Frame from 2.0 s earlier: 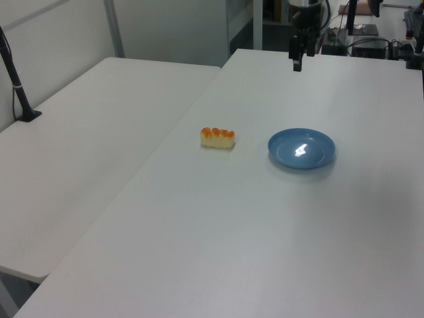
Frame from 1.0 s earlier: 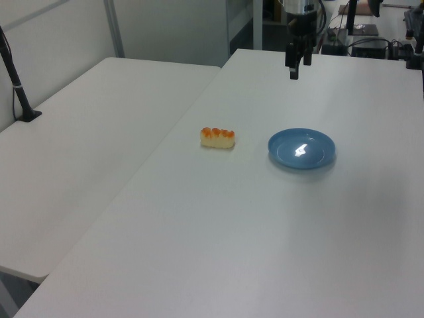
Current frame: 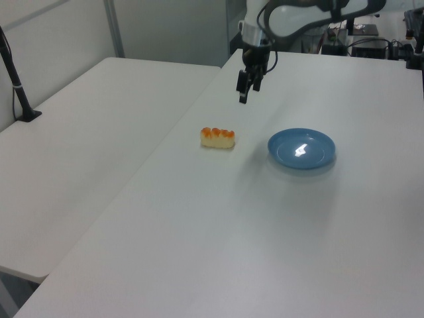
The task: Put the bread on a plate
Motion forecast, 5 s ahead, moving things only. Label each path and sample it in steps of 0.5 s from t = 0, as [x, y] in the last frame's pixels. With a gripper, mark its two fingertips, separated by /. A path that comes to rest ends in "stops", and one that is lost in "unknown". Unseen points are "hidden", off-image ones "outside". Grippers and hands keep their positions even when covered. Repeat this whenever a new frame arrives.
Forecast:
golden bread roll: [217, 138] [217, 138] [217, 138] [213, 137] [212, 137] [210, 137] [209, 136] [209, 136] [208, 136] [221, 135] [249, 132]
gripper: [257, 90]/[245, 101] [239, 111]/[227, 124] [237, 122]/[225, 136] [230, 131]/[217, 146] [229, 128]/[215, 143] [229, 116]/[215, 130] [226, 121]/[212, 135] [222, 127]/[209, 140] [219, 132]/[209, 142] [222, 131]/[214, 140] [244, 104]/[237, 112]

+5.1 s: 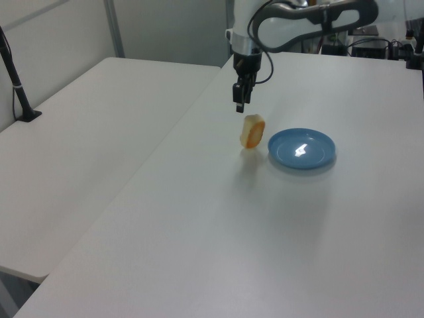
golden bread roll: [252, 131] [258, 141] [240, 172] [237, 176] [237, 176] [237, 176] [233, 177] [237, 155] [269, 130] [289, 143] [290, 142]
gripper: [247, 103]/[241, 111] [271, 100]/[267, 109] [273, 107]/[265, 120] [260, 127]/[247, 142] [249, 148]/[236, 163] [245, 158]/[231, 174] [244, 178]/[235, 189] [240, 162]/[237, 166] [281, 132]/[279, 137] [296, 141]/[295, 150] [296, 108]/[290, 124]

